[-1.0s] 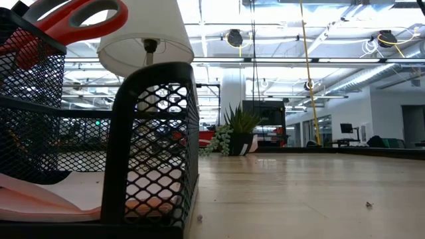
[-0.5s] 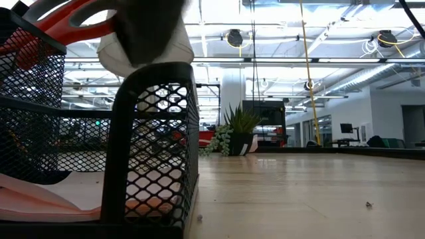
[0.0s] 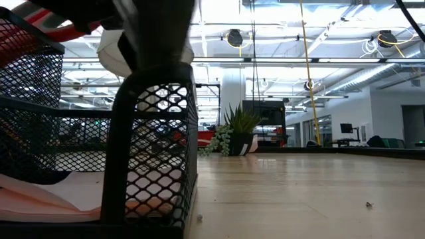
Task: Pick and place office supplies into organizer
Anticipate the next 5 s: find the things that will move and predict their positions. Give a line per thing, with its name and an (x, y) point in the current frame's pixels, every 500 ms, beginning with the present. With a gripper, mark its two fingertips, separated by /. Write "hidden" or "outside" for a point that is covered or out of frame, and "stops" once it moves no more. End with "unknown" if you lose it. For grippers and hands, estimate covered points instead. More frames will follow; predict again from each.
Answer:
robot's left gripper: outside outside outside outside outside (71, 5)/outside (79, 11)/outside outside outside outside (62, 11)/outside
robot's right gripper: outside outside outside outside outside outside/(316, 19) (346, 0)/(326, 21) outside/(332, 18) (350, 0)/(332, 20) (342, 9)/(326, 28) (338, 14)/(324, 31)

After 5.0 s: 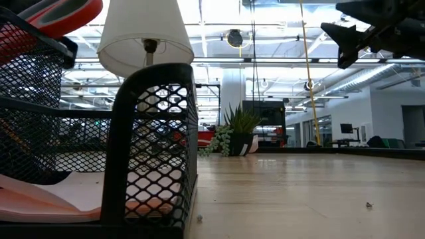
robot's left gripper: (62, 11)/outside (88, 36)/(73, 22) (90, 38)/(76, 25) stops
robot's right gripper: (338, 14)/(324, 31) (339, 44)/(325, 60) (340, 56)/(326, 71) stops

